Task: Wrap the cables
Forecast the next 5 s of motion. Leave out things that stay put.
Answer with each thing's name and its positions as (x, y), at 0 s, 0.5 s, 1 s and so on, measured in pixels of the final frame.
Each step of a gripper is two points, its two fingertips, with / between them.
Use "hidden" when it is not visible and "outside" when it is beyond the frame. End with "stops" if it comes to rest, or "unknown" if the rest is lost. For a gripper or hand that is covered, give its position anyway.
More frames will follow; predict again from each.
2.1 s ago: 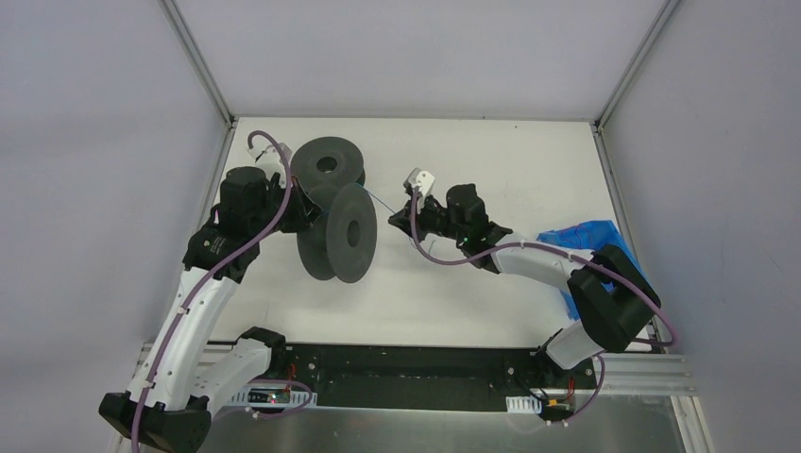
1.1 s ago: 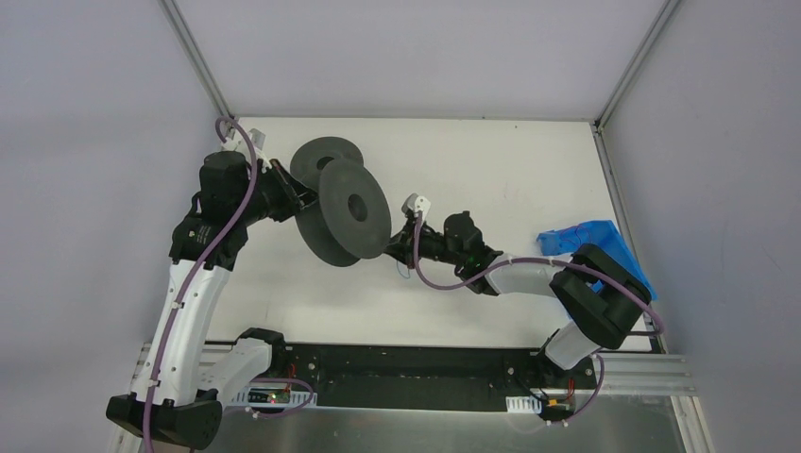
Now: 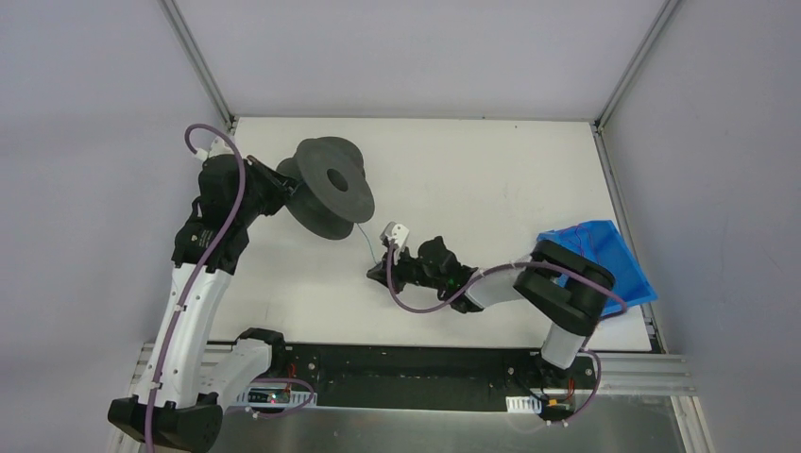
dark grey spool: (325, 189) (322, 207) (321, 219) (319, 225) (322, 232) (331, 242) (345, 242) (361, 238) (373, 234) stops
thin blue cable: (363, 231) (345, 235) (343, 233) (342, 233) (340, 228) (343, 226) hidden hidden hidden hidden hidden
robot's left gripper: (297, 179)/(297, 179) (311, 190)/(312, 190) (305, 196)/(305, 196) (306, 200)/(307, 200) (309, 204)/(310, 204) (325, 216)/(326, 217) (344, 220)/(345, 220) (357, 210)/(358, 210) (358, 199)/(358, 200) stops
robot's right gripper: (366, 274)/(366, 274) (354, 237)/(354, 237) (362, 231)/(362, 231) (362, 232)/(362, 231) (360, 227)/(360, 227) (355, 200)/(355, 200) (381, 214)/(381, 214) (389, 219)/(389, 219) (391, 211)/(391, 211) (394, 196)/(394, 196) (402, 196)/(402, 196)

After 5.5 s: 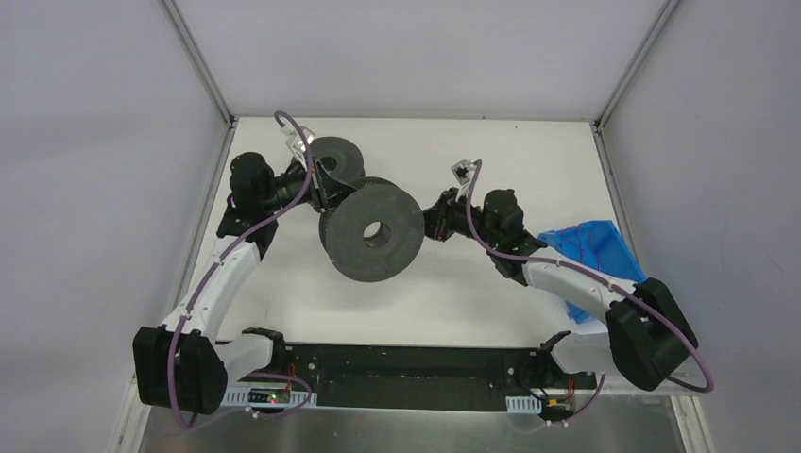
dark grey spool: (372, 228) (371, 228) (371, 228) (371, 233) (372, 240) (373, 248) (373, 250) (372, 250) (375, 243) (386, 217) (392, 198)
robot's left gripper: (361, 187)/(361, 188) (362, 185)/(362, 185) (363, 188)/(363, 188) (366, 194)/(367, 194) (372, 199)/(372, 199) (376, 206)/(376, 207) (378, 209)/(378, 210) (378, 210)/(378, 210) (378, 206)/(378, 206) (377, 169)/(377, 169) (370, 163)/(370, 163)
robot's right gripper: (405, 220)/(407, 219) (414, 236)/(417, 234) (429, 243)/(432, 240) (439, 225)/(443, 222) (421, 201)/(424, 201) (415, 213)/(419, 214) (418, 229)/(421, 230) (418, 232)/(420, 234) (413, 236)/(413, 236) (410, 210)/(410, 210) (413, 195)/(413, 195)

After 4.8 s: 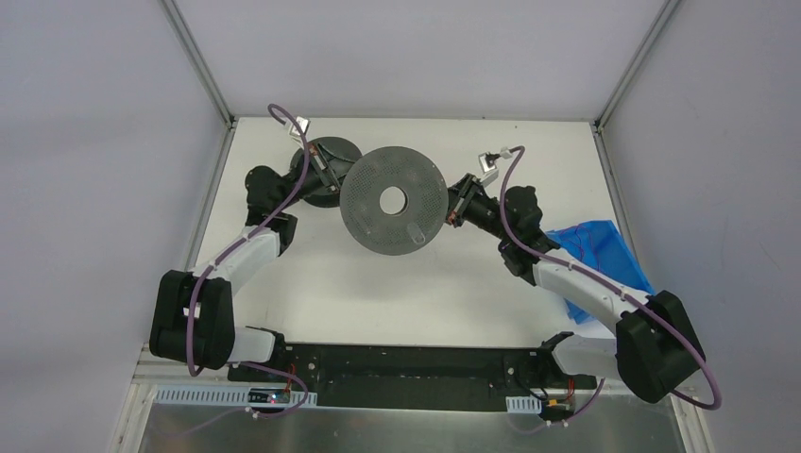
dark grey spool: (393, 201) (391, 194) (389, 187) (387, 184) (384, 182) (380, 181) (384, 188) (386, 191) (385, 188) (383, 190) (381, 195)
robot's left gripper: (373, 164)/(373, 164) (367, 160)/(367, 159) (364, 158)/(364, 158) (364, 158)/(364, 157) (356, 155)/(356, 155) (353, 155)/(353, 155) (359, 167)/(359, 166) (363, 172)/(364, 171) (360, 164)/(360, 163) (357, 167)/(357, 166) (355, 171)/(356, 170)
robot's right gripper: (414, 199)/(414, 199) (412, 190)/(412, 190) (410, 188)/(410, 188) (409, 193)/(410, 194) (417, 196)/(419, 197) (434, 206)/(436, 209) (466, 204)/(470, 208) (436, 234)/(443, 233) (422, 251)/(433, 242) (420, 242)/(431, 233) (422, 245)/(438, 233)

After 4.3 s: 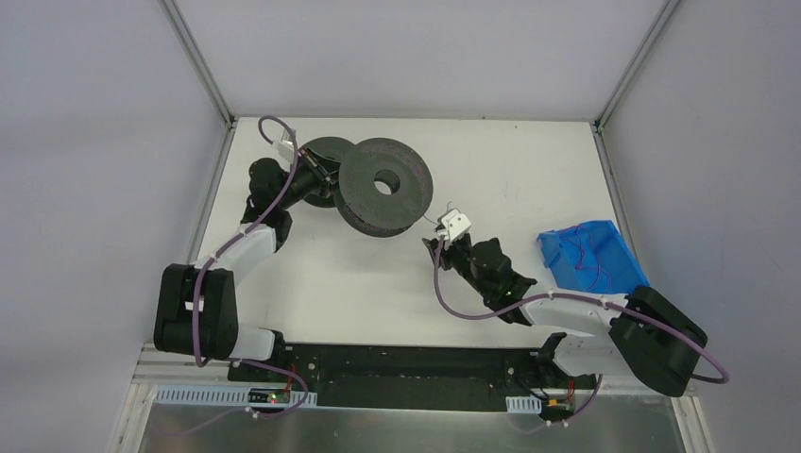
dark grey spool: (383, 188) (382, 193) (381, 196) (377, 190) (370, 191) (362, 202) (355, 216) (350, 230) (345, 238) (352, 249) (368, 249)
thin blue cable: (425, 218) (421, 227) (419, 229) (409, 227) hidden hidden hidden hidden (354, 218) (361, 221) (372, 220)
robot's left gripper: (358, 165)/(358, 165) (356, 170)/(356, 170) (354, 171)/(355, 171) (350, 171)/(351, 171) (345, 162)/(345, 161) (341, 168)/(341, 168) (338, 187)/(338, 187) (345, 194)/(346, 194) (343, 202)/(344, 202) (357, 214)/(357, 214) (374, 215)/(374, 216)
robot's right gripper: (423, 238)/(435, 229) (423, 242)/(438, 230) (420, 245)/(435, 233) (417, 251)/(417, 251) (420, 277)/(420, 277) (375, 256)/(375, 256) (377, 243)/(377, 243) (376, 237)/(376, 237) (372, 213)/(372, 213) (379, 215)/(379, 215) (387, 220)/(387, 220)

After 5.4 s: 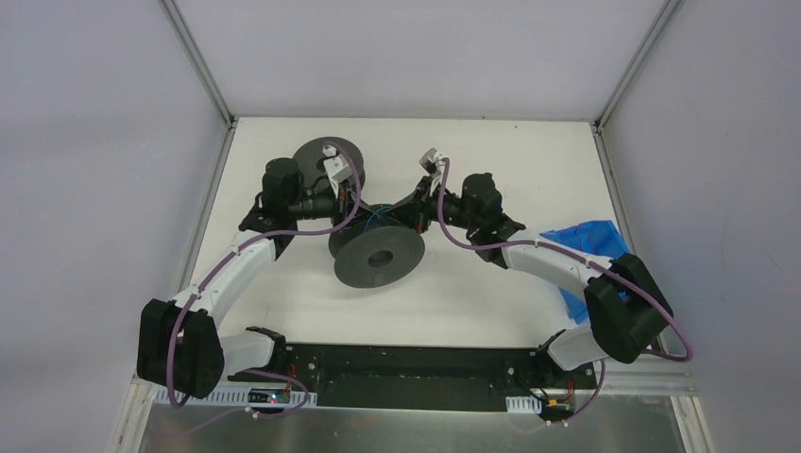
dark grey spool: (377, 245) (378, 239) (378, 232) stops
thin blue cable: (378, 214) (380, 204) (384, 195) (393, 190) hidden hidden hidden hidden hidden hidden hidden
robot's left gripper: (378, 211)/(378, 211) (376, 199)/(376, 200) (372, 189)/(372, 190) (370, 186)/(370, 186) (368, 188)/(368, 188) (369, 188)/(369, 188) stops
robot's right gripper: (384, 212)/(384, 212) (385, 204)/(385, 204) (391, 195)/(391, 195) (395, 193)/(395, 193) (397, 189)/(397, 189) (398, 198)/(399, 197) (401, 202)/(404, 199) (407, 202)/(410, 199) (421, 198)/(425, 196) (427, 189)/(432, 187) (418, 204)/(422, 206)

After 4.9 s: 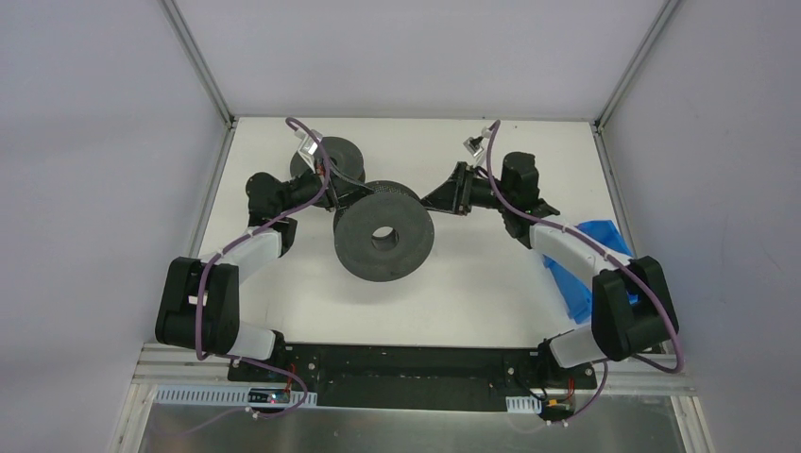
robot's left gripper: (374, 187)/(374, 188) (374, 187)/(374, 188) (374, 189)/(374, 190) (374, 192)/(374, 193) (375, 192)/(376, 193) (375, 194)/(376, 195) (375, 193)/(377, 194) (373, 192)/(376, 192) (368, 189)/(371, 190) (355, 183)/(361, 183) (340, 171)/(349, 172)

